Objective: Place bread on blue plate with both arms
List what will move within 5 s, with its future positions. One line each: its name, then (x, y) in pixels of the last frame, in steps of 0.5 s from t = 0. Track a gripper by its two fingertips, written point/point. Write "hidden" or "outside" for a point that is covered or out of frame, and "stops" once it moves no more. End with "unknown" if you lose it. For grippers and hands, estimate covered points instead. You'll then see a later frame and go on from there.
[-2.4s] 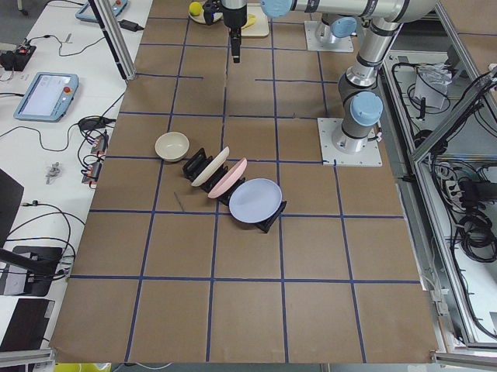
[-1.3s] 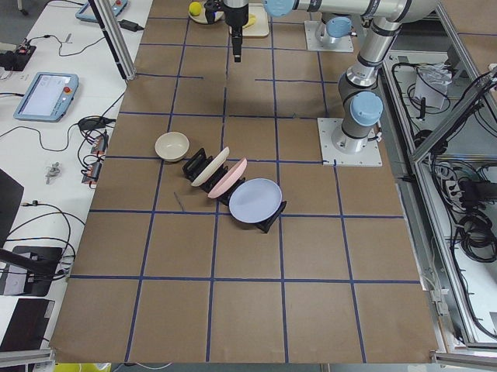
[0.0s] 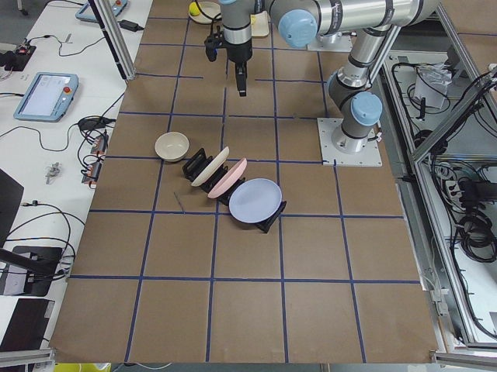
blue plate: (256, 200) (256, 200) (256, 200) (256, 200) (256, 200) (256, 200) (256, 200) (257, 199) (261, 196) (275, 181) (265, 150)
yellow bread: (244, 22) (244, 22) (244, 22) (244, 22) (244, 22) (244, 22) (244, 22) (244, 21) (243, 19) (243, 12) (241, 8)
robot's left gripper: (243, 94)/(243, 76) (258, 139)/(253, 118) (263, 195)/(261, 171) (255, 224)/(256, 199) (251, 234)/(252, 209) (252, 234)/(253, 211) (255, 226)/(256, 213) (255, 221)/(255, 218) (255, 217)/(255, 216) (268, 204)/(268, 203) (281, 164)/(280, 163)
robot's right gripper: (244, 17)/(236, 8) (243, 22)/(236, 13) (245, 25)/(238, 16) (246, 25)/(239, 17) (249, 27)/(242, 19) (250, 29)/(243, 20) (249, 28)/(243, 21) (244, 24)/(243, 22) (244, 22)/(243, 20) (245, 16)/(244, 15) (244, 7)/(244, 6)

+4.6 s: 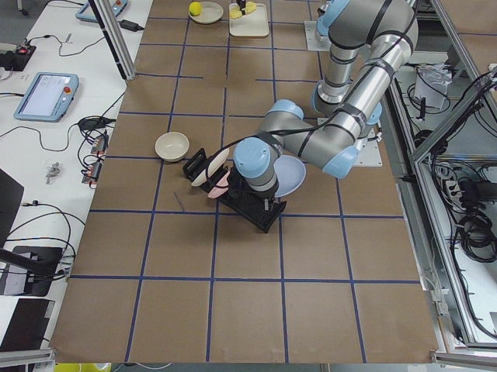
blue plate: (280, 176) (259, 140) (238, 103) (220, 74) (219, 76) stops
yellow bread: (243, 10) (240, 7) (238, 3) (235, 1) (232, 8) (230, 14) (227, 22) (219, 48) (216, 64) (216, 71) (216, 75)
robot's left gripper: (273, 196)/(273, 195) (274, 151)/(274, 150) (239, 112)/(239, 111) (222, 89)/(222, 88) (215, 84)/(215, 84) (216, 83)/(216, 80) (215, 92)/(213, 76) (238, 83)/(236, 66) (233, 62)/(233, 47) stops
robot's right gripper: (245, 13)/(244, 12) (244, 4)/(244, 3) (245, 1)/(244, 0) outside (238, 3)/(238, 2) (235, 12)/(235, 10) (227, 29)/(227, 28) (220, 55)/(220, 54) (218, 70)/(217, 68) (217, 76)/(216, 74) (212, 73)/(208, 62)

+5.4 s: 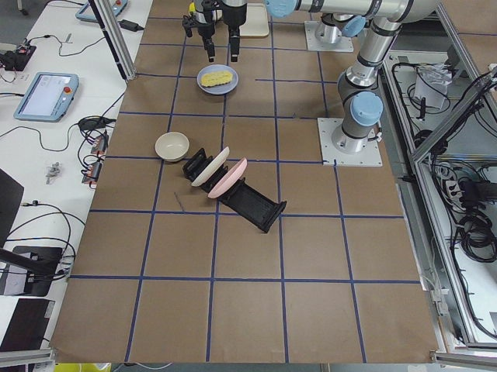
robot's right gripper: (212, 62)/(208, 50) (218, 33)/(215, 21) (234, 2)/outside outside outside outside outside outside outside stops

